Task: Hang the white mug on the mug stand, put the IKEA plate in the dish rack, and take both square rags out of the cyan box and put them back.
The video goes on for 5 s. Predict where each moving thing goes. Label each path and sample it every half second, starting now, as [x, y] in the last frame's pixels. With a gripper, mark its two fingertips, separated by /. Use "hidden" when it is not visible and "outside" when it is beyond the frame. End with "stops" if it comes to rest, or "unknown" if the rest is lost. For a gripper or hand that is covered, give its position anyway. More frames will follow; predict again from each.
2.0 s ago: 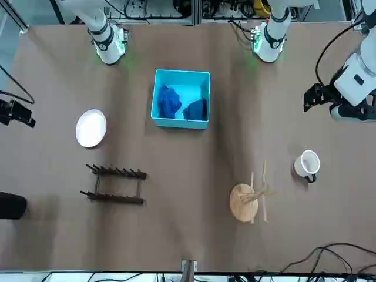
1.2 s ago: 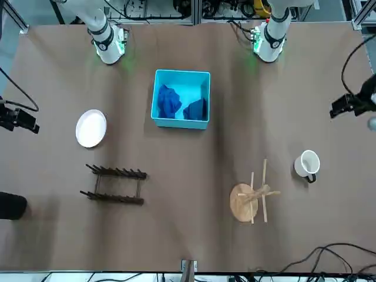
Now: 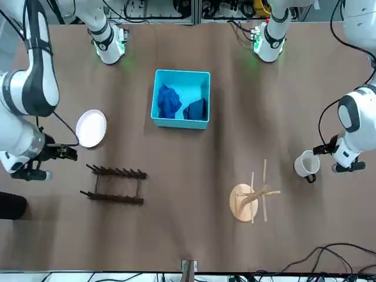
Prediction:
white mug: [307, 164] [307, 162] [311, 163] [307, 170] [289, 172] [283, 176] [273, 180] [267, 186] [266, 198] stops
white round plate: [91, 128] [91, 128] [91, 128] [91, 128] [91, 128] [91, 128] [91, 128] [90, 130] [88, 130] [78, 120] [64, 111]
left gripper: [76, 152]/[76, 159] [79, 143]/[79, 150] [69, 138]/[70, 146] [75, 137]/[76, 146] [76, 130]/[78, 139] [77, 125]/[78, 134] [79, 127]/[80, 136] [78, 128]/[79, 138] [77, 127]/[76, 137] [63, 119]/[62, 126] [50, 110]/[49, 116]
right gripper: [314, 153]/[325, 153] [314, 155]/[320, 156] [319, 157]/[323, 159] [316, 166]/[320, 167] [299, 169]/[303, 170] [292, 172]/[296, 173] [280, 176]/[284, 177] [274, 178]/[280, 179] [276, 170]/[290, 169] [275, 127]/[291, 125] [233, 100]/[245, 102]

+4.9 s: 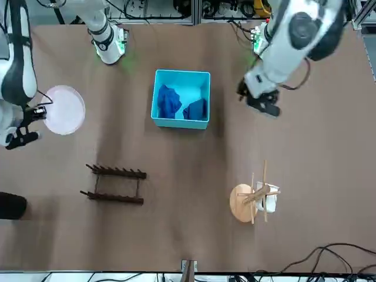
white round plate: [63, 110] [66, 115] [73, 142] [73, 155] [73, 168] [73, 179] [71, 181] [71, 183] [73, 186] [77, 185] [80, 185]
dark blue rag: [196, 110] [196, 110] [196, 110] [196, 110] [196, 110] [195, 110] [195, 109] [208, 112] [230, 118] [259, 129] [270, 134]
left gripper: [46, 110]/[46, 117] [63, 108]/[61, 113] [62, 127]/[64, 130] [64, 139]/[66, 142] [65, 151]/[68, 154] [65, 161]/[69, 164] [63, 164]/[67, 167] [64, 166]/[67, 169] [66, 168]/[70, 171] [70, 168]/[74, 171] [74, 167]/[78, 170]
right gripper: [240, 100]/[252, 102] [204, 101]/[217, 105] [186, 103]/[203, 106] [187, 105]/[201, 108] [189, 108]/[200, 110] [191, 109]/[199, 111] [192, 106]/[197, 107] [206, 108]/[210, 109] [228, 113]/[232, 114] [257, 126]/[261, 127] [265, 131]/[268, 133]

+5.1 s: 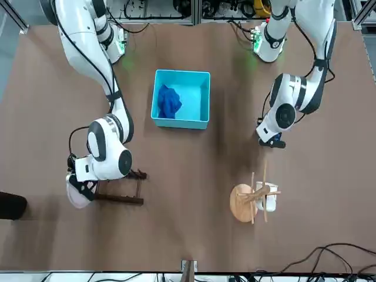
white round plate: [81, 185] [85, 183] [88, 180] stops
bright blue rag: [169, 102] [169, 102] [169, 102] [169, 102] [169, 102] [169, 102] [169, 102] [169, 102] [169, 103] [167, 104] [157, 108]
dark blue rag: [271, 135] [290, 132] [308, 128] [306, 131] [280, 137] [264, 140] [285, 133] [307, 130] [296, 132] [281, 135] [272, 128]
left gripper: [75, 167]/[79, 170] [80, 166]/[83, 169] [84, 164]/[88, 167] [92, 151]/[104, 157] [111, 127]/[123, 136] [147, 98]/[147, 110] [162, 86]/[161, 99] [173, 86]/[169, 99] [175, 92]/[171, 101] [171, 98]/[168, 104] [154, 103]/[152, 107]
right gripper: [265, 132]/[269, 134] [286, 128]/[289, 130] [306, 125]/[309, 127] [303, 126]/[306, 129] [274, 133]/[277, 136] [257, 136]/[261, 138] [280, 131]/[283, 134] [303, 125]/[306, 128] [291, 128]/[294, 131] [275, 131]/[278, 133] [267, 121]/[271, 124]

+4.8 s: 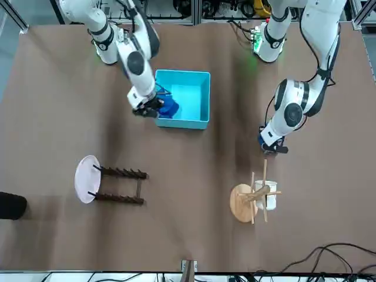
bright blue rag: [166, 105] [143, 114] [115, 123] [94, 127] [94, 127] [99, 126] [91, 123] [89, 123] [103, 129] [107, 125] [98, 125]
dark blue rag: [268, 137] [278, 113] [259, 99] [223, 96] [203, 98] [196, 102] [195, 107] stops
left gripper: [164, 102]/[162, 106] [139, 105]/[137, 110] [108, 112]/[107, 116] [85, 117]/[84, 122] [85, 118]/[84, 123] [90, 116]/[89, 121] [81, 113]/[80, 118] [84, 115]/[83, 119] [109, 122]/[108, 126] [102, 122]/[101, 127] [88, 119]/[87, 123]
right gripper: [263, 132]/[266, 135] [274, 105]/[278, 107] [256, 92]/[260, 94] [220, 91]/[224, 93] [201, 94]/[205, 95] [192, 98]/[201, 101] [200, 102]/[217, 106] [237, 104]/[258, 108] [285, 104]/[311, 107] [325, 101]/[353, 102] [331, 105]/[359, 105]

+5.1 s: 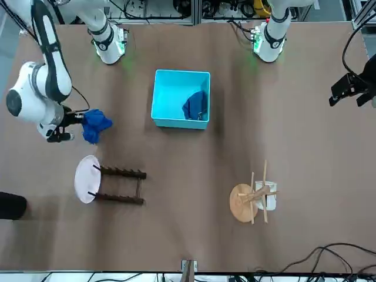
bright blue rag: [96, 125] [109, 111] [133, 93] [158, 80] [165, 89] [168, 100] stops
left gripper: [85, 118]/[84, 122] [101, 102]/[100, 107] [129, 81]/[127, 86] [161, 65]/[159, 69] [170, 76]/[167, 80] [171, 85]/[166, 92] [151, 107]/[146, 115] [92, 129]/[89, 135] [49, 131]/[47, 136] [42, 113]/[39, 119] [42, 109]/[39, 115]

